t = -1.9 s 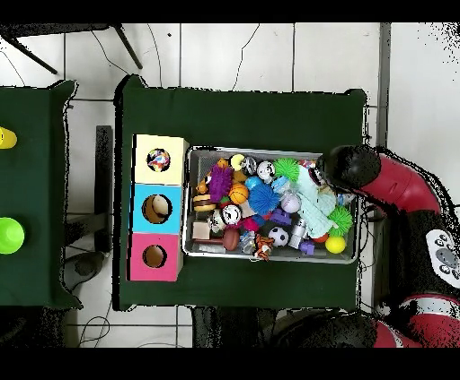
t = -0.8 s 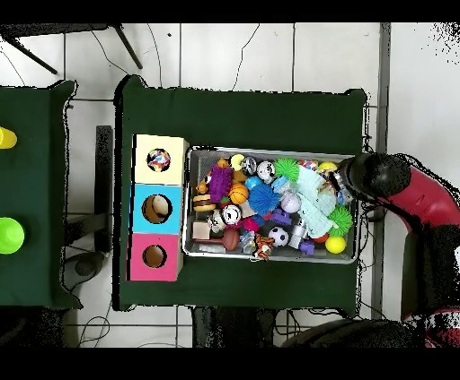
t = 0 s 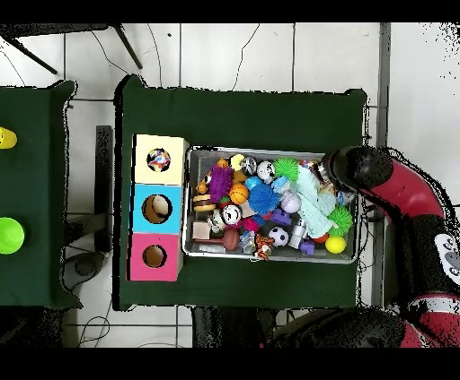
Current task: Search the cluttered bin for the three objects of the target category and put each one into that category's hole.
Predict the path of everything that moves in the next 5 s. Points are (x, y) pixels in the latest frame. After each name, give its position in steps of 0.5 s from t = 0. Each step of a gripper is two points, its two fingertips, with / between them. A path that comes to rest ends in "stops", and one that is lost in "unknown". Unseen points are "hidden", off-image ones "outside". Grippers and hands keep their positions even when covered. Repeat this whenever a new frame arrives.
multicolored patterned sock: (312, 169) (310, 170) (310, 171) (311, 171) (312, 171) (312, 171) (312, 168) (313, 161) (312, 156) (295, 155) (265, 154)
robot gripper: (319, 182)/(313, 169) (310, 180)/(303, 168) (309, 180)/(303, 168) (313, 179)/(308, 170) (315, 177)/(311, 170) (315, 174)/(312, 169) (313, 168)/(310, 163) (313, 161)/(310, 156) (311, 155)/(308, 150) (295, 153)/(292, 148) (266, 151)/(263, 146)

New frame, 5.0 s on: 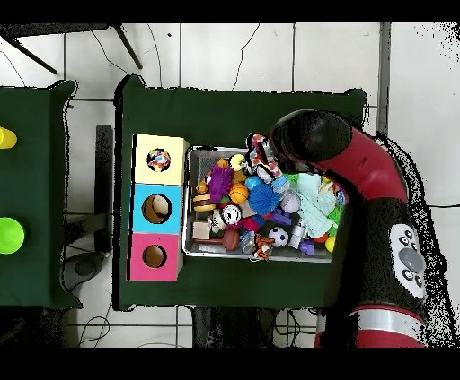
multicolored patterned sock: (262, 153) (225, 148) (190, 149) (162, 153) (159, 155) (160, 160) (161, 166) (164, 172) (160, 164) hidden hidden
robot gripper: (263, 151)/(260, 146) (225, 144)/(223, 139) (189, 144)/(188, 138) (162, 149)/(161, 144) (159, 152)/(157, 147) (159, 156)/(157, 150) (158, 158)/(156, 152) (157, 161)/(155, 156) (158, 163)/(157, 157) (154, 163)/(152, 156) (154, 165)/(152, 154)

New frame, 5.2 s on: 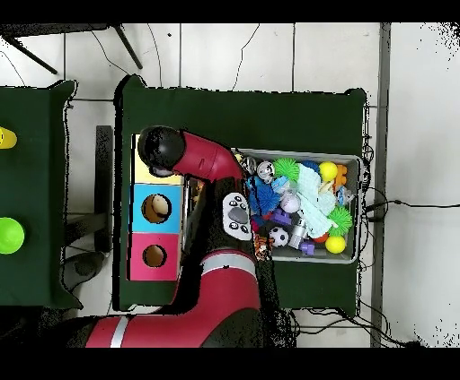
robot gripper: (155, 166)/(152, 153) (157, 166)/(155, 151) (155, 161)/(153, 147) (166, 152)/(164, 138) (177, 144)/(176, 130) (176, 143)/(175, 133) (164, 151)/(164, 146) (157, 161)/(156, 156) (156, 168)/(155, 163) (157, 170)/(156, 164) (155, 164)/(155, 158)

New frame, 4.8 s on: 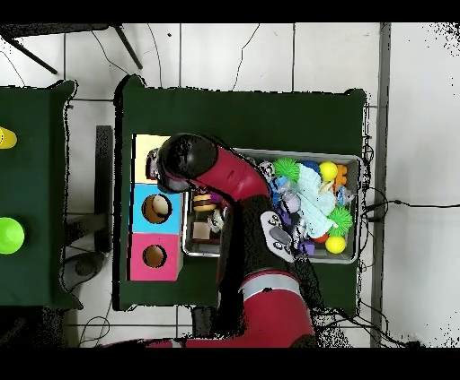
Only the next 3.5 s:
robot gripper: (156, 168)/(155, 162) (155, 158)/(155, 153) (154, 161)/(155, 156) (157, 166)/(158, 160) (155, 164)/(155, 158) (165, 160)/(166, 154) (191, 156)/(192, 150) (220, 153)/(221, 147)

